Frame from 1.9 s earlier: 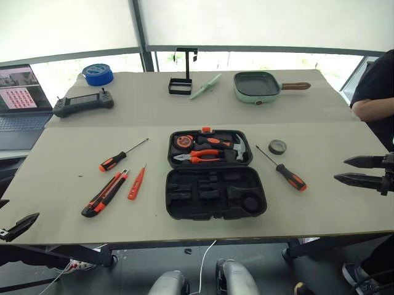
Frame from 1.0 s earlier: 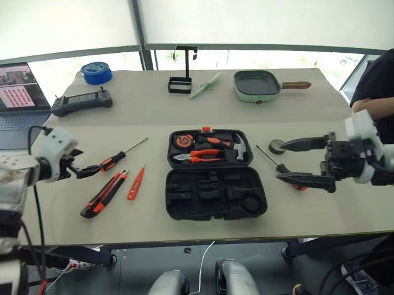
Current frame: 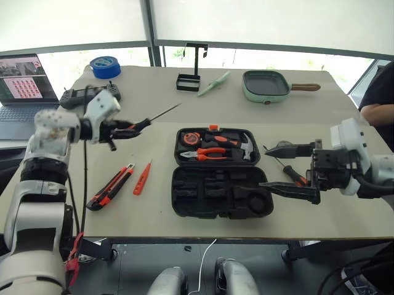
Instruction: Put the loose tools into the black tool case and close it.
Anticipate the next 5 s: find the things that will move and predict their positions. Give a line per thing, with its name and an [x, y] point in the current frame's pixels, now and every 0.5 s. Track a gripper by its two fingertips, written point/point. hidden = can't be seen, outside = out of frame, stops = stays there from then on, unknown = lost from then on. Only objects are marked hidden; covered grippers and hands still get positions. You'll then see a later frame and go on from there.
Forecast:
black and orange flathead screwdriver: [147, 122] [208, 163] [210, 169] [212, 173] [212, 173] [212, 173] [214, 174] [215, 175] [208, 175] [204, 175] [203, 175]
black and orange Phillips screwdriver: [290, 171] [285, 170] [288, 170] [290, 171] [290, 171] [290, 172] [291, 172] [292, 173] [286, 170] [281, 169] [281, 167]
orange voltage tester pen: [142, 179] [139, 180] [141, 179] [142, 178] [142, 178] [143, 179] [143, 179] hidden [139, 181] [135, 184] [135, 184]
orange and black utility knife: [111, 188] [108, 190] hidden hidden hidden hidden hidden hidden [109, 191] [103, 194] [103, 195]
black electrical tape roll: [284, 147] [279, 146] [282, 147] [284, 147] [284, 147] [284, 148] [286, 148] [286, 149] [280, 147] [274, 146] [273, 145]
black tool case: [220, 175] [215, 174] [218, 174] [220, 174] [220, 174] [220, 174] [221, 175] [222, 175] [217, 175] [212, 175] [212, 175]
left gripper: [135, 124]/[140, 133] [198, 159]/[198, 167] [199, 165]/[199, 173] [203, 172]/[202, 179] [209, 173]/[208, 177] [214, 173]/[212, 176] [215, 173]/[214, 177] [210, 169]/[209, 174] [192, 150]/[192, 169] [178, 159]/[176, 189] [178, 160]/[178, 192]
right gripper: [264, 153]/[259, 185] [275, 164]/[266, 193] [278, 167]/[268, 195] [277, 167]/[267, 195] [277, 168]/[267, 196] [277, 169]/[267, 196] [276, 169]/[266, 196] [285, 171]/[272, 197] [319, 176]/[300, 194] [317, 177]/[299, 187] [295, 171]/[284, 179]

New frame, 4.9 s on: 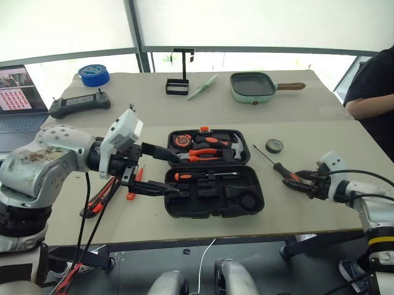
black and orange Phillips screwdriver: [281, 169] [284, 157] [250, 169] [222, 178] [225, 180] stops
left gripper: [180, 160]/[180, 191] [172, 163]/[173, 193] [171, 163]/[172, 194] [170, 163]/[171, 194] [169, 162]/[171, 192] [169, 162]/[169, 192] [168, 162]/[169, 192] [151, 168]/[158, 191] [135, 173]/[146, 190] [123, 178]/[139, 191] [128, 180]/[142, 190]
right gripper: [295, 173]/[283, 181] [298, 162]/[292, 170] [263, 168]/[262, 179] [236, 172]/[239, 184] [235, 154]/[233, 183] [218, 176]/[218, 179] [217, 179]/[217, 183] [218, 174]/[217, 187] [219, 168]/[217, 191] [219, 163]/[216, 194] [219, 166]/[215, 197]

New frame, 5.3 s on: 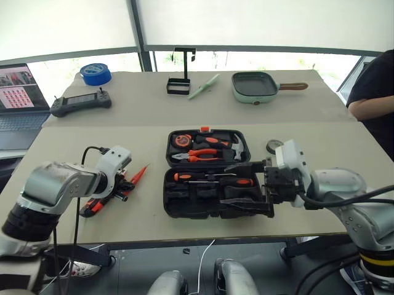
orange voltage tester pen: [132, 183] [198, 168] [200, 181] [198, 187] [196, 188] [196, 188] [196, 189] [195, 189] stops
left gripper: [129, 183]/[134, 187] [184, 166]/[184, 173] [189, 175]/[188, 187] [190, 176]/[188, 194] [198, 166]/[197, 179] [201, 177]/[200, 181] [201, 186]/[200, 189] [199, 186]/[199, 189] [158, 175]/[161, 184] [121, 175]/[131, 188] [106, 184]/[118, 195]
right gripper: [223, 170]/[219, 202] [234, 171]/[228, 202] [234, 172]/[228, 201] [234, 172]/[227, 201] [236, 173]/[227, 202] [237, 174]/[229, 203] [238, 175]/[229, 203] [236, 175]/[227, 203] [228, 160]/[221, 188] [218, 163]/[215, 193] [212, 169]/[211, 201]

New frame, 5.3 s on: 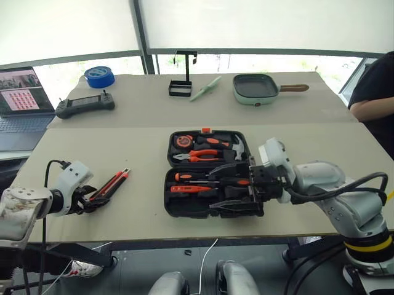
orange and black utility knife: [106, 191] [155, 195] [200, 205] [203, 205] [203, 205] [205, 204] [205, 205] [201, 205] stops
black electrical tape roll: hidden hidden [277, 147] [279, 148] [279, 148] [282, 150] [282, 150] [276, 147] [273, 146] [271, 145] [253, 183]
left gripper: [97, 189]/[110, 200] [142, 192]/[147, 202] [184, 199]/[183, 210] [190, 202]/[191, 213] [201, 180]/[197, 202] [200, 194]/[198, 203] [198, 177]/[200, 187] [190, 150]/[195, 173] [184, 145]/[189, 176] [183, 147]/[188, 179] [187, 161]/[187, 195]
right gripper: [209, 173]/[209, 206] [230, 179]/[227, 210] [250, 186]/[244, 216] [249, 187]/[241, 217] [246, 187]/[239, 218] [244, 186]/[237, 217] [264, 180]/[256, 207] [279, 156]/[266, 176] [271, 143]/[263, 158] [267, 142]/[263, 152] [254, 184]/[249, 193]

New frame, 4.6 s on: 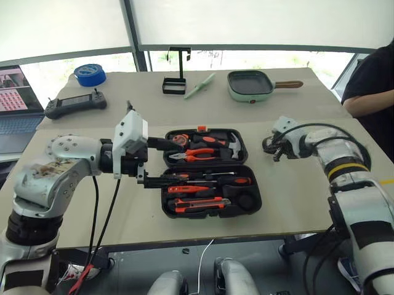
black and orange flathead screwdriver: [201, 176] [203, 175] [207, 175] [205, 175] [206, 175] [206, 181] [205, 191] [203, 192] [201, 192] [204, 191] [203, 175]
black and orange Phillips screwdriver: [222, 181] [224, 181] [228, 183] [227, 182] [227, 182] [227, 188] [227, 198] [225, 199] [223, 199] [227, 199] [223, 181]
orange voltage tester pen: [190, 189] [192, 188] [196, 188] [195, 188] [195, 188] [195, 193] [193, 206] [192, 208] [190, 208] [193, 206] [192, 188]
orange and black utility knife: [198, 205] [200, 204] [203, 205] [202, 205] [203, 205] [204, 209] [202, 224] [200, 226] [199, 226] [201, 225] [200, 204]
black electrical tape roll: [271, 145] [249, 192] [255, 200] [251, 202] [252, 202] [256, 207] [255, 220] [253, 221] [252, 220] [254, 221] [250, 200]
black tool case: [209, 175] [212, 175] [216, 175] [214, 175] [215, 175] [216, 180] [214, 190] [212, 191] [211, 191] [214, 190] [212, 166]
left gripper: [183, 147]/[188, 179] [188, 165]/[187, 199] [190, 164]/[188, 198] [183, 159]/[183, 189] [156, 175]/[157, 177] [166, 191]/[166, 194] [157, 201]/[157, 204] [150, 182]/[150, 185] [177, 163]/[177, 167] [172, 158]/[172, 162] [169, 141]/[169, 144]
right gripper: [268, 141]/[264, 151] [251, 194]/[245, 204] [254, 194]/[255, 213] [246, 183]/[247, 214] [273, 175]/[273, 177] [266, 188]/[266, 192] [272, 207]/[272, 211] [269, 183]/[270, 185] [246, 158]/[246, 162] [248, 153]/[248, 157] [249, 135]/[250, 140]

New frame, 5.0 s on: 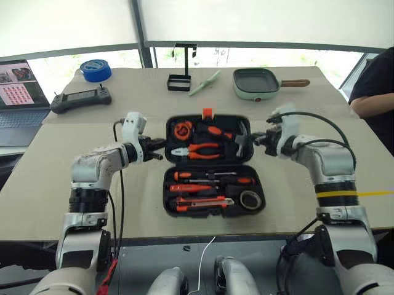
black and orange flathead screwdriver: [203, 175] [199, 160] [198, 160] hidden hidden hidden hidden hidden hidden hidden hidden
black and orange Phillips screwdriver: [223, 181] [221, 165] [220, 164] hidden hidden hidden hidden hidden hidden hidden hidden
orange voltage tester pen: [192, 188] [190, 170] [188, 167] hidden hidden hidden hidden hidden hidden hidden hidden
orange and black utility knife: [200, 204] [197, 182] [195, 177] hidden hidden hidden hidden hidden hidden hidden hidden
black electrical tape roll: [250, 200] [244, 180] [242, 176] hidden hidden hidden hidden hidden hidden hidden hidden
black tool case: [212, 166] [210, 154] [211, 165] [214, 168] [217, 172] [222, 172] [223, 173] [224, 173] [226, 174] stops
left gripper: [169, 141]/[169, 144] [163, 137]/[165, 142] [161, 149]/[164, 158] [166, 151]/[168, 157] [172, 153]/[172, 156] [184, 161]/[183, 163] [201, 166]/[200, 169] [215, 170]/[214, 173] [220, 170]/[219, 173] stops
right gripper: [249, 135]/[250, 140] [254, 136]/[252, 140] [255, 160]/[251, 165] [249, 175]/[246, 179] [243, 191]/[242, 194] [243, 192]/[243, 195] [242, 196]/[242, 199] [239, 199]/[239, 201] [242, 189]/[242, 191] [248, 187]/[248, 190] [254, 202]/[254, 205]

